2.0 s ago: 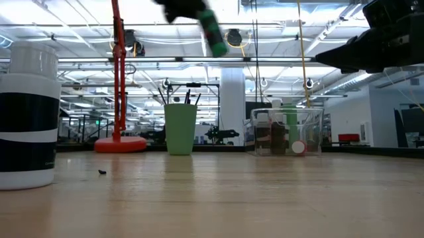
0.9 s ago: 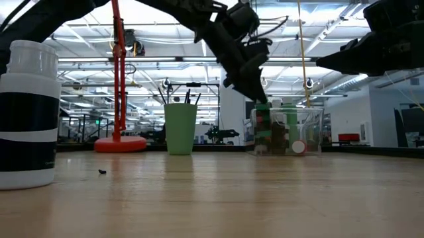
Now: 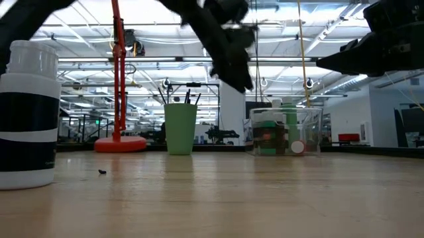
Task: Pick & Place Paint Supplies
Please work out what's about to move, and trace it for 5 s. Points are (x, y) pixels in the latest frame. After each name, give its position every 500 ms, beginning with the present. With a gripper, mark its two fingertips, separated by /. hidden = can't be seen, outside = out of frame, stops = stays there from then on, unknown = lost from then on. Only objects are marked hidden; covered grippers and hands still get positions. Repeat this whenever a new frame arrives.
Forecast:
yellow paint bottle: hidden hidden hidden hidden hidden hidden (168, 15) (251, 48) (280, 85) (281, 112) (282, 125)
robot's left gripper: (247, 92)/(253, 90) (148, 25)/(138, 12) (78, 52)/(41, 33) (81, 83)/(27, 67) (79, 102)/(19, 92) (67, 99)/(40, 95) (118, 35)/(103, 29) (252, 38)/(253, 35) (274, 70)/(275, 68) (275, 94)/(276, 93) (274, 115)/(275, 115)
robot's right gripper: (316, 55)/(315, 55) (316, 56)/(315, 56) (316, 54)/(315, 55) (316, 56)/(315, 57) (316, 56)/(315, 56) (316, 56)/(315, 56) (316, 55)/(315, 56) (315, 48)/(314, 48) stops

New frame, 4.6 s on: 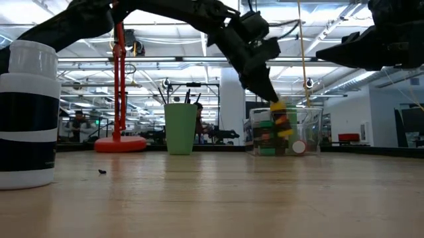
yellow paint bottle: (280, 116) (282, 128) (283, 134) stops
robot's left gripper: (275, 99)/(276, 99) (275, 116)/(276, 115) (256, 80)/(259, 79) outside (116, 45)/(116, 45) (117, 81)/(117, 81) (116, 87)/(116, 87) stops
robot's right gripper: (315, 47)/(315, 47) (315, 46)/(314, 46) (316, 48)/(315, 48) (316, 50)/(315, 50) (316, 49)/(315, 50) (308, 52)/(306, 53) (291, 53)/(290, 53) (203, 26)/(200, 29) outside/(90, 16) (54, 26)/(62, 58) (49, 45)/(61, 71)

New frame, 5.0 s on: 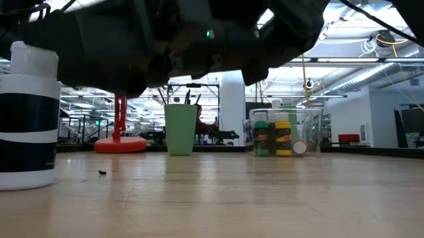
white paint bottle with black label: (28, 118) (27, 118) (45, 106) (134, 49) (215, 14) (260, 65) (296, 109) (293, 125) (292, 130) hidden hidden
robot's right gripper: (49, 45)/(61, 71) (51, 43)/(59, 64) (55, 56)/(59, 65) outside/(107, 4) outside (285, 54)/(288, 55) (296, 83)/(300, 83) (291, 104)/(294, 104) (290, 118)/(295, 118) (282, 90)/(288, 93) (304, 42)/(302, 45)

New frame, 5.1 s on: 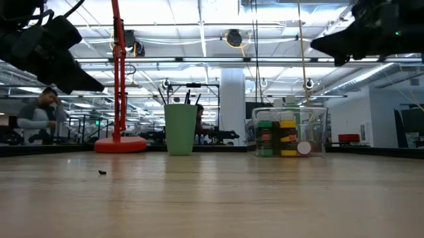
purple paint bottle: hidden hidden hidden hidden hidden hidden hidden (41, 59) (234, 26) (301, 89) (290, 112)
robot's left gripper: (114, 94)/(113, 94) (82, 77)/(81, 77) (1, 16)/outside (17, 76)/outside outside outside outside (79, 49)/(62, 39) (228, 14)/(228, 8) (296, 67)/(299, 66) (287, 96)/(290, 95)
robot's right gripper: (311, 37)/(310, 39) (320, 70)/(319, 71) (320, 74)/(319, 75) (320, 77)/(319, 78) (319, 79)/(319, 80) (319, 79)/(319, 80) (319, 79)/(318, 80) (318, 74)/(317, 75) (320, 65)/(319, 66) (360, 21)/(357, 22) (364, 19)/(360, 21)

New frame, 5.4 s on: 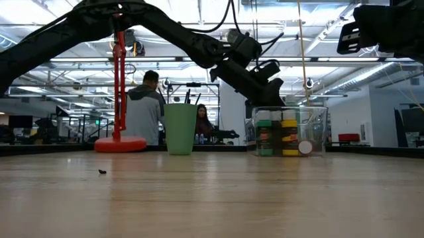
robot's left gripper: (286, 108)/(289, 108) (280, 95)/(288, 92) (189, 24)/(190, 14) (82, 5)/outside (17, 7)/(11, 5) outside outside outside outside (190, 46)/(189, 41) (273, 45)/(274, 43)
robot's right gripper: (357, 24)/(354, 25) (357, 24)/(354, 25) (357, 27)/(354, 28) (335, 39)/(333, 40) (334, 38)/(332, 39) (333, 35)/(332, 36) (333, 32)/(332, 32) (333, 29)/(332, 30) (333, 30)/(332, 30) (333, 31)/(332, 31) (338, 30)/(336, 31)

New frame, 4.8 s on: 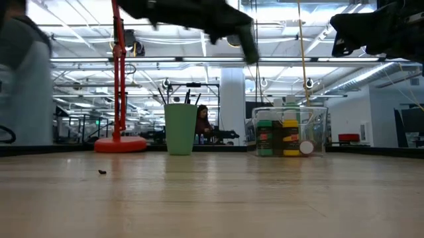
black paint bottle: (247, 42) (270, 86) (263, 90) (262, 71) hidden hidden hidden hidden hidden hidden hidden
robot's left gripper: (248, 27)/(248, 24) (275, 65)/(276, 66) (267, 71)/(268, 71) (265, 54)/(264, 53) (264, 87)/(261, 87) (263, 105)/(261, 106) (256, 78)/(254, 74) outside (102, 6)/(102, 6) (119, 79)/(118, 79) (113, 107)/(113, 107)
robot's right gripper: (333, 30)/(331, 31) (335, 38)/(333, 38) (317, 45)/(316, 45) (317, 46)/(316, 46) (317, 51)/(316, 52) (317, 54)/(316, 54) (317, 54)/(316, 54) (318, 59)/(317, 59) (308, 61)/(308, 62) (248, 65)/(252, 67) (241, 95)/(251, 95)

